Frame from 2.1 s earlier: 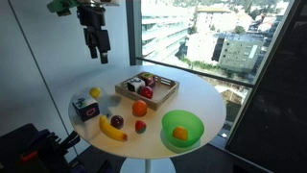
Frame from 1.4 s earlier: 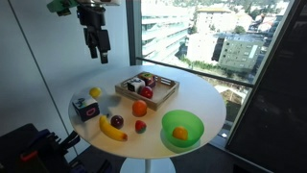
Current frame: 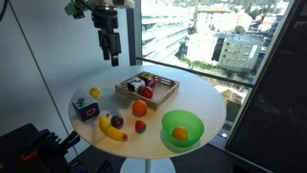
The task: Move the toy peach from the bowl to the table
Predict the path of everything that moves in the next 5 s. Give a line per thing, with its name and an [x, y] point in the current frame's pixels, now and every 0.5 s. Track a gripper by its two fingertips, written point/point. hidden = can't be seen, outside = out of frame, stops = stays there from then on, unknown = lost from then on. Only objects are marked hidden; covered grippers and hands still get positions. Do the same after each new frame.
gripper: [115, 66]/[107, 61] [132, 69]/[122, 64] [148, 72]/[134, 66] [152, 73]/[137, 68] [152, 74]/[137, 68] [156, 79]/[142, 72] [165, 86]/[150, 78] [174, 95]/[159, 86] [180, 108]/[164, 97] [183, 120]/[168, 106] [185, 125]/[170, 109]

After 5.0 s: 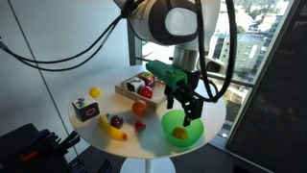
gripper: [185, 125]/[170, 109] [185, 125]/[170, 109] [185, 125]/[170, 110] [190, 125]/[175, 111] [193, 128]/[177, 114] [191, 130]/[176, 116] [190, 132]/[175, 118] [190, 135]/[175, 121] [188, 137]/[175, 125] [187, 137]/[177, 127] [189, 134]/[179, 124]

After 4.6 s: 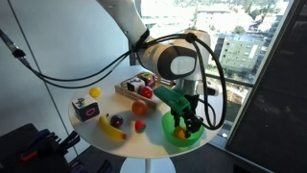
yellow-orange toy peach: [181, 133] [182, 129] [182, 123] [181, 112] [177, 103] [173, 102] [169, 100] [166, 99] [164, 96] [154, 88] [142, 87]
gripper: [187, 136]/[177, 127] [190, 133]/[180, 123] [189, 126]/[179, 117] [189, 113]/[179, 104] [182, 103]/[171, 96] [174, 99]/[163, 93] [174, 99]/[162, 93] [174, 100]/[162, 94] [171, 97]/[159, 91] [161, 87]/[149, 84] [148, 86]/[137, 83]

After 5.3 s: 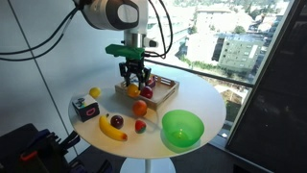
yellow-orange toy peach: [134, 90] [125, 94] [125, 97] [125, 100] [125, 104] [124, 106] [123, 105] [121, 104] [120, 108] [125, 112] [120, 111]
gripper: [140, 89]/[129, 86] [131, 93]/[120, 91] [129, 96]/[118, 93] [130, 100]/[120, 97] [130, 104]/[120, 101] [129, 106]/[120, 103] [131, 106]/[117, 102] [133, 104]/[118, 99] [134, 95]/[120, 91] [131, 88]/[115, 84] [123, 81]/[107, 77]

